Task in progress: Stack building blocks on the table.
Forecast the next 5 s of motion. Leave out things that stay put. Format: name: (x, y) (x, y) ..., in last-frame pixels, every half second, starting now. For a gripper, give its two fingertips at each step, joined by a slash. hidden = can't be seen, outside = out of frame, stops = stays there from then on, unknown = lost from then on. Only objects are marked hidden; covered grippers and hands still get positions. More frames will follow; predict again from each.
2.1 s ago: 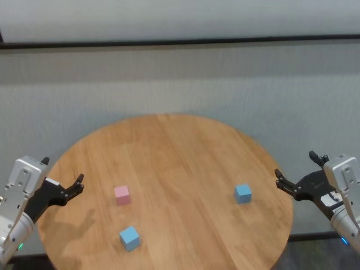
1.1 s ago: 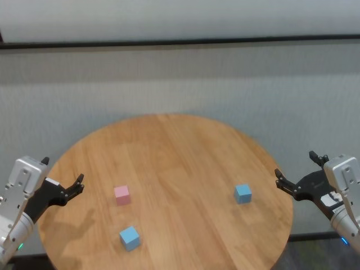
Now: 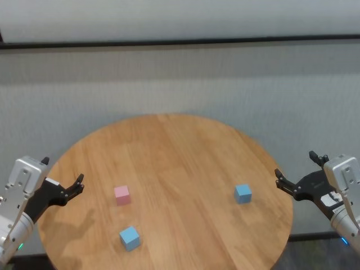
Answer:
robot's left gripper: (47, 154)/(79, 171) (53, 159)/(83, 178) (61, 166)/(88, 188) (68, 173)/(93, 197) (75, 184)/(100, 208) (91, 188)/(116, 214) (108, 193)/(132, 219) (114, 201)/(137, 227) (115, 205)/(137, 232) (118, 209)/(140, 236) (121, 213)/(142, 240)

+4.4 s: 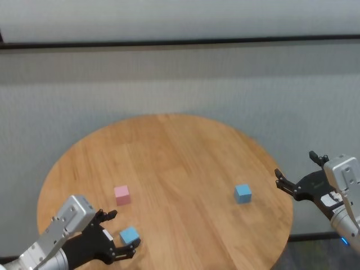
light blue cube: (130, 238) (130, 238) (130, 238) (130, 238) (130, 238) (130, 238) (130, 238) (130, 238) (131, 239) (133, 223) (150, 206)
robot's left gripper: (117, 209)/(139, 235) (121, 213)/(142, 239) (124, 214)/(144, 241) (126, 216)/(145, 242) (126, 217)/(146, 244) (126, 218)/(146, 245) (126, 219)/(145, 245) (128, 222)/(143, 242) (130, 225)/(139, 238) (134, 211)/(142, 222) (149, 192)/(157, 203)

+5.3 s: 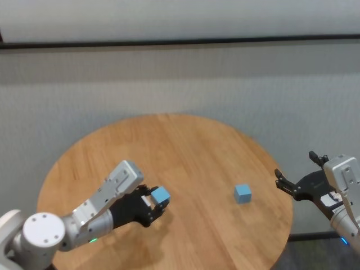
light blue cube: (160, 197) (169, 196) (173, 201) (171, 201) stops
robot's left gripper: (159, 186)/(167, 197) (169, 185)/(177, 195) (171, 189)/(179, 199) (168, 186)/(178, 198) (155, 168)/(171, 186) (126, 150)/(149, 172) (112, 151)/(135, 173) stops
robot's right gripper: (277, 170)/(308, 154) (277, 170)/(308, 154) (277, 170)/(308, 154) (277, 170)/(308, 154) (277, 170)/(308, 154) (277, 170)/(308, 154) (271, 168)/(302, 153) (252, 166)/(282, 153) (236, 174)/(265, 164) (228, 180)/(258, 171) (229, 183)/(259, 175)

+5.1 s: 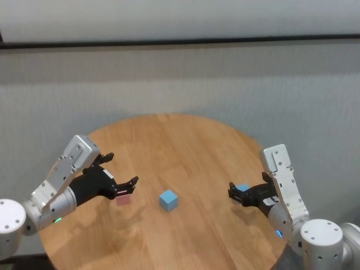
robot's right gripper: (229, 184)/(259, 176) (227, 188)/(257, 180) (226, 192)/(255, 184) (225, 195)/(254, 186) (224, 196)/(253, 187) (223, 195)/(252, 186) (222, 195)/(251, 186) (221, 195)/(250, 187) (222, 195)/(251, 187) (223, 196)/(249, 189) (227, 196)/(245, 191)

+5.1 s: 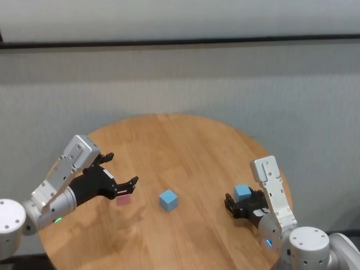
light blue cube: (243, 194) (228, 179) (214, 164) (194, 165) (179, 173) (176, 184) (174, 190) (172, 192) stops
robot's right gripper: (228, 196)/(245, 191) (226, 188)/(237, 184) (205, 169)/(215, 164) (183, 166)/(193, 161) (169, 177)/(179, 171) (164, 188)/(174, 182) (164, 194)/(173, 188) (162, 196)/(171, 189) stops

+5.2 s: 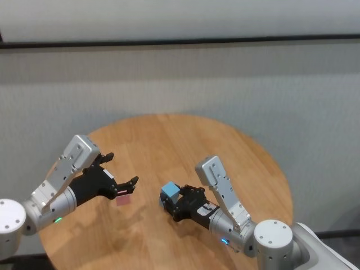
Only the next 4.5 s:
robot's left gripper: (113, 151)/(136, 173) (113, 151)/(136, 173) (113, 151)/(136, 173) (113, 151)/(136, 173) (113, 151)/(136, 173) (113, 151)/(136, 173) (113, 151)/(136, 173) (113, 151)/(136, 173) (112, 152)/(135, 174) (104, 159)/(126, 181)
robot's right gripper: (161, 195)/(170, 189) (161, 195)/(170, 188) (160, 194)/(170, 188) (160, 194)/(169, 188) (159, 195)/(170, 187) (157, 192)/(175, 180) (167, 176)/(192, 162) (192, 164)/(219, 151) (203, 164)/(230, 152) (204, 165)/(230, 153)

